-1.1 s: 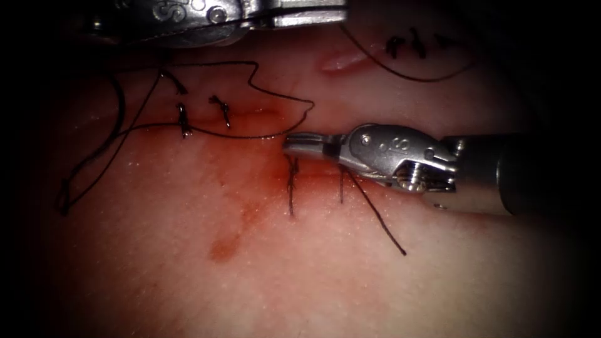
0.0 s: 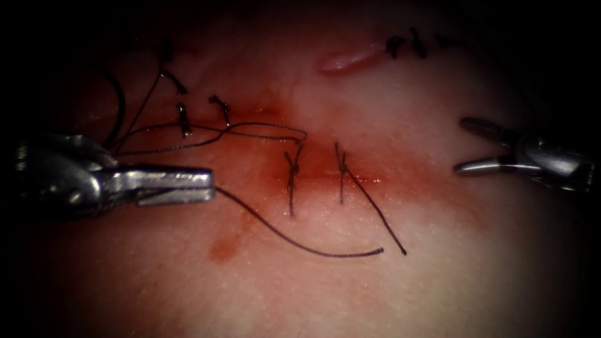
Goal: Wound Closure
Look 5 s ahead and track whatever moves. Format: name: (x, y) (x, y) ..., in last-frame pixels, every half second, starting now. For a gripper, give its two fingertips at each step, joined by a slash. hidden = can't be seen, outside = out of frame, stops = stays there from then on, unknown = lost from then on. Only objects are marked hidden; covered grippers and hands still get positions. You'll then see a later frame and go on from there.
long black suture thread: (218, 161) (224, 184) (226, 203) (216, 202) (216, 202) (216, 202) (217, 206) stops
short black suture tail: (384, 223) (384, 223) (384, 223) (384, 223) (384, 223) (384, 223) (386, 224) (388, 217) (380, 206) (365, 203) (355, 206)
left gripper: (214, 177)/(214, 194) (263, 190)/(251, 251) (302, 203)/(281, 287) (306, 202)/(285, 248) (324, 175)/(303, 222) (383, 197)/(367, 226) (410, 207)/(384, 247) (415, 210)/(397, 237) (399, 207)/(395, 215) (381, 202)/(377, 211) (371, 206)/(368, 216)
right gripper: (460, 122)/(454, 169) (450, 134)/(443, 182) (444, 145)/(436, 193) (450, 153)/(443, 201) (450, 155)/(444, 204) (448, 156)/(442, 205) (440, 156)/(435, 205) (436, 159)/(430, 208) (399, 161)/(406, 210) (333, 161)/(356, 210) (312, 155)/(327, 207)

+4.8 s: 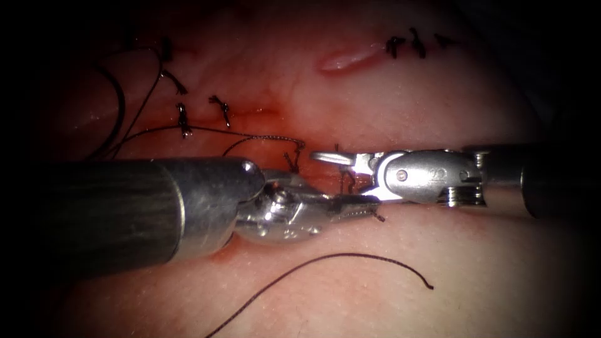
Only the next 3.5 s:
long black suture thread: (218, 207) (218, 207) (218, 207) (218, 207) (216, 205) (217, 207) (235, 207) (251, 207)
short black suture tail: (364, 203) (340, 211) (316, 220) (157, 226) (102, 226) (92, 247) (79, 257) (77, 251)
left gripper: (379, 202)/(376, 211) (359, 212)/(356, 222) (339, 223)/(336, 233) (185, 221)/(185, 231) (128, 205)/(127, 239) (96, 220)/(91, 280) (111, 185)/(115, 266) (158, 120)/(167, 204)
right gripper: (311, 155)/(329, 206) (314, 154)/(324, 208) (316, 153)/(318, 210) (386, 143)/(383, 199) (408, 145)/(402, 200) (403, 149)/(396, 204) (410, 125)/(403, 183) (430, 107)/(423, 169)

